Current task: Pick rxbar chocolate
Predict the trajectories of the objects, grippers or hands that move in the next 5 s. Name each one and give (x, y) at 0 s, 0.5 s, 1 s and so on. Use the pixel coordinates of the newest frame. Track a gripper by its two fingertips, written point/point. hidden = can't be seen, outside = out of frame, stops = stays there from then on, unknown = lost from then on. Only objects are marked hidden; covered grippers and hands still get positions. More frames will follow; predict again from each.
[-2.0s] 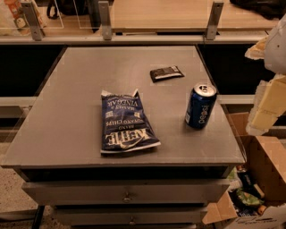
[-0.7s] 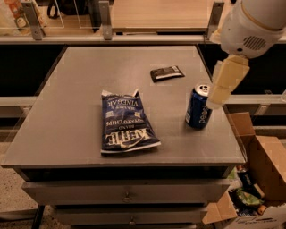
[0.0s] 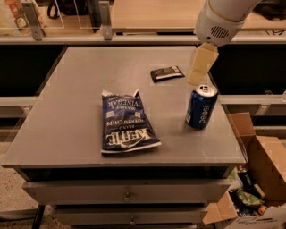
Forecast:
robot gripper: (192, 87)/(197, 32) (182, 79)/(188, 33) (175, 79)/(183, 38) (171, 82)/(179, 44) (168, 86)/(175, 51) (167, 88)/(174, 55) (165, 88)/(172, 56) (166, 77)/(169, 63) (167, 73)/(169, 66) (168, 73)/(169, 66) (170, 71)/(171, 67)

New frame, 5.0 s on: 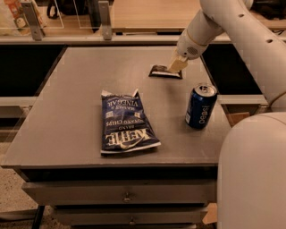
robot gripper: (170, 71)/(171, 67) (170, 66)/(171, 62) (170, 64)/(171, 61) (169, 65)/(171, 58) (169, 71)/(172, 56) (170, 80)/(177, 49) (171, 81)/(177, 52) (172, 76)/(175, 63) (172, 74)/(174, 67) stops

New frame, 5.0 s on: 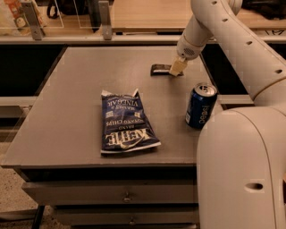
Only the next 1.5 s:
black rxbar chocolate bar: (167, 70) (167, 69) (166, 67) (168, 61)
robot gripper: (172, 74)/(174, 67) (173, 73)/(175, 66) (173, 70)/(175, 63) (176, 64)/(177, 57)

